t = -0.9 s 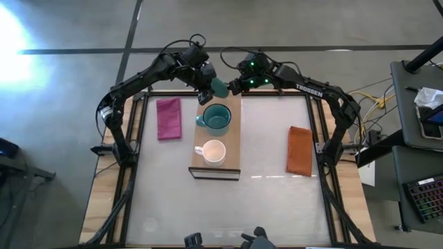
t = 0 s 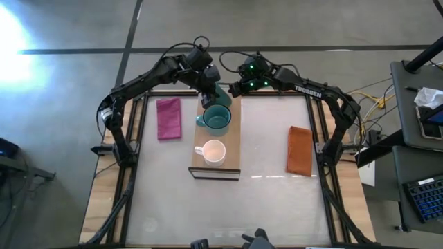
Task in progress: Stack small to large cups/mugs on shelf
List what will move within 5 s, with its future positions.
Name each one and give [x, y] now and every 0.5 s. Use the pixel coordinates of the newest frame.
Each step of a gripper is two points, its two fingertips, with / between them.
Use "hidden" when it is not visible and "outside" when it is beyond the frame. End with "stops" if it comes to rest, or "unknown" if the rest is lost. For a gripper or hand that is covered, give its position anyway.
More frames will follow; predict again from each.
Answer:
robot's left gripper: [218, 91]/[219, 95] [219, 90]/[219, 91] [220, 91]/[220, 91] [221, 92]/[221, 94] [220, 93]/[221, 95] [214, 88]/[215, 90] [202, 87]/[203, 89] [184, 86]/[185, 87] [179, 116]/[179, 118] [147, 121]/[147, 123] [167, 130]/[166, 131]
robot's right gripper: [228, 91]/[228, 91] [228, 92]/[228, 92] [229, 96]/[229, 96] [226, 98]/[226, 98] [227, 99]/[227, 99] [227, 99]/[227, 99] [235, 94]/[235, 94] [261, 74]/[261, 74] [272, 125]/[272, 125] [310, 124]/[310, 124] [296, 130]/[296, 130]

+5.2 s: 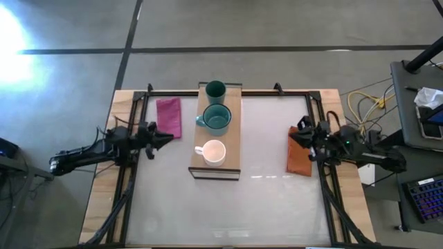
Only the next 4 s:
robot's right gripper: [289, 134]/[289, 134] [279, 136]/[279, 136] stops

